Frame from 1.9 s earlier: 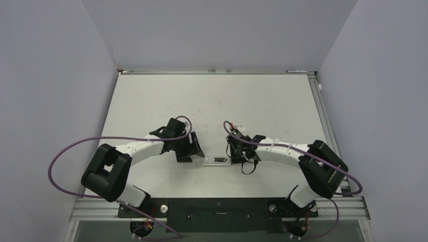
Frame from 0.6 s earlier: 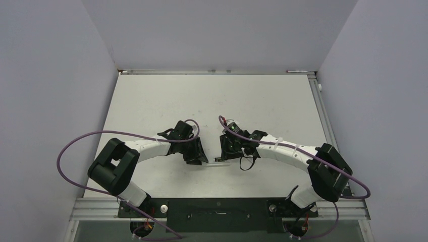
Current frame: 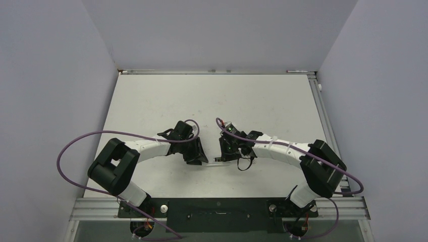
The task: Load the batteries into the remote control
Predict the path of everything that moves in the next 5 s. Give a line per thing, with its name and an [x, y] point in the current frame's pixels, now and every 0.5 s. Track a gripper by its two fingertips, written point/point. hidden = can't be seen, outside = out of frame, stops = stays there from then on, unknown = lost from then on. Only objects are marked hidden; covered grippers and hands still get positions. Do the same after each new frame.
robot's left gripper: [203, 163]/[207, 162] [203, 163]/[207, 162] [203, 164]/[207, 162] [202, 165]/[206, 163] [199, 163]/[207, 160] [195, 165]/[205, 161] [194, 166]/[204, 163] [194, 166]/[205, 163] [194, 166]/[205, 162] [196, 159]/[206, 155] [201, 157]/[210, 152]
robot's right gripper: [222, 160]/[224, 159] [222, 161]/[223, 161] [221, 161]/[222, 161] [220, 161]/[221, 160] [239, 153]/[249, 150] [245, 156]/[254, 152] [246, 160]/[254, 155] [246, 164]/[254, 159] [248, 163]/[249, 162] [241, 155]/[243, 153] [223, 165]/[224, 163]

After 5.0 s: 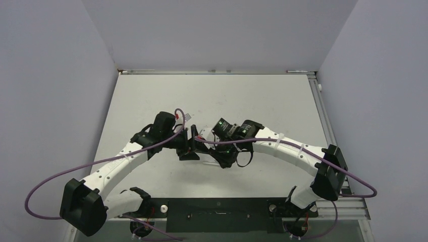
robot's left gripper: [201, 157]/[210, 152] [204, 162]/[209, 158] [207, 161]/[207, 161] [210, 161]/[210, 161] [211, 160]/[211, 160] [211, 160]/[211, 160] [211, 160]/[211, 160] [210, 161]/[210, 160] [205, 169]/[209, 167] [200, 180]/[207, 178] [196, 180]/[203, 178]
robot's right gripper: [221, 166]/[223, 163] [212, 167]/[213, 165] [209, 166]/[210, 163] [211, 167]/[215, 157] [216, 168]/[218, 158] [214, 165]/[216, 158] [215, 163]/[216, 161] [220, 164]/[221, 162] [222, 166]/[226, 159] [219, 190]/[228, 184] [226, 184]/[234, 181]

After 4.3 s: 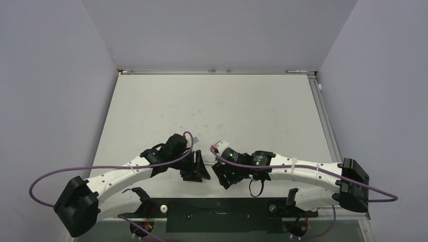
white battery cover: [221, 189] [221, 189] [221, 189] [221, 189] [221, 185] [218, 181] [217, 180] hidden hidden hidden hidden
robot's left gripper: [203, 180]/[210, 177] [197, 179]/[204, 178] [196, 180]/[203, 179] [196, 180]/[203, 179] [197, 181]/[205, 179] [205, 181]/[212, 178] [213, 180]/[213, 180] [211, 175]/[211, 175] [208, 173]/[208, 173] [208, 173]/[208, 173] [203, 168]/[205, 161]
robot's right gripper: [220, 183]/[229, 176] [227, 187]/[236, 183] [227, 185]/[231, 183] [227, 186]/[228, 185] [229, 184]/[229, 184] [219, 173]/[220, 173] [218, 172]/[218, 172] [213, 176]/[219, 168] [214, 179]/[214, 169] [209, 171]/[209, 170] [213, 169]/[213, 168]

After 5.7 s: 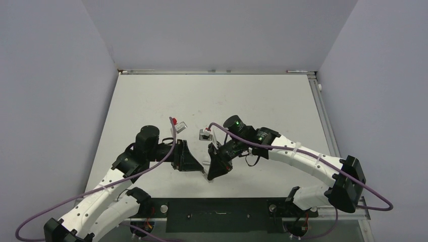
white battery cover: [207, 176] [206, 174] [207, 175] [208, 174] [206, 170] [205, 168] [204, 168] [204, 168] hidden hidden hidden
robot's left gripper: [200, 165]/[204, 167] [203, 169]/[204, 170] [206, 168]/[206, 168] [205, 168]/[205, 168] [203, 163]/[203, 163] [203, 163]/[203, 163] [202, 163]/[202, 163] [195, 162]/[200, 157] [192, 164]/[200, 159] [196, 164]/[202, 160] [200, 156]/[205, 153]
robot's right gripper: [208, 177]/[208, 177] [205, 174]/[205, 173] [206, 175]/[206, 173] [211, 175]/[213, 165] [208, 176]/[212, 165] [206, 173]/[211, 163] [206, 172]/[208, 168] [214, 167]/[215, 163] [232, 166]/[233, 162] [228, 160]/[228, 156] [225, 161]/[225, 157]

